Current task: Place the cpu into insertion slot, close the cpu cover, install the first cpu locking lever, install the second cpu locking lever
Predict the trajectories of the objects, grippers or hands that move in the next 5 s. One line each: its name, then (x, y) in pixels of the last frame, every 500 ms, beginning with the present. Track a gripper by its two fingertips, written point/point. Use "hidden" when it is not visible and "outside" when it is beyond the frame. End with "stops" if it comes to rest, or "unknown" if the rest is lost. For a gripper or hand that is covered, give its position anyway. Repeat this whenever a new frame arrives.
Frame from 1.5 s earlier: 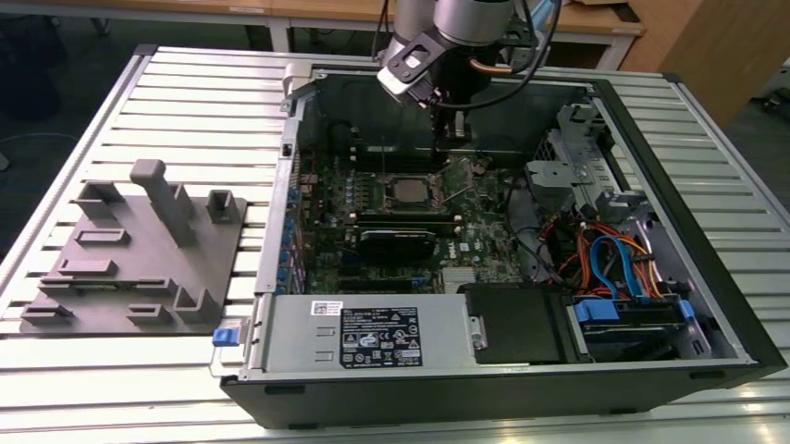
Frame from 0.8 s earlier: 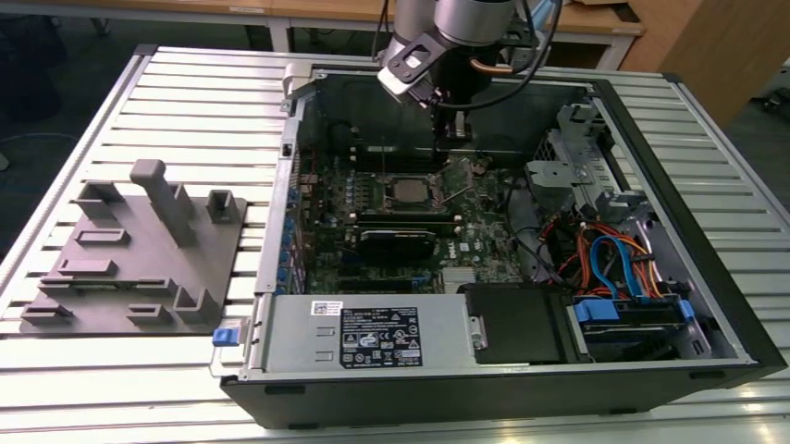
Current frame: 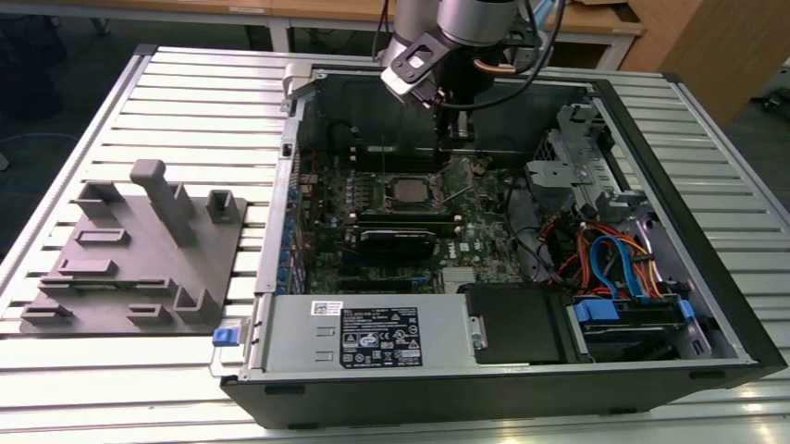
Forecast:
gripper: (439, 168)/(439, 168) (441, 168)/(441, 168) (445, 168)/(445, 168) (449, 168)/(449, 168) (452, 168)/(452, 168) (454, 169)/(454, 169) (458, 170)/(458, 170) (459, 171)/(459, 171) (462, 172)/(462, 171) (465, 172)/(465, 172) (469, 172)/(469, 172)

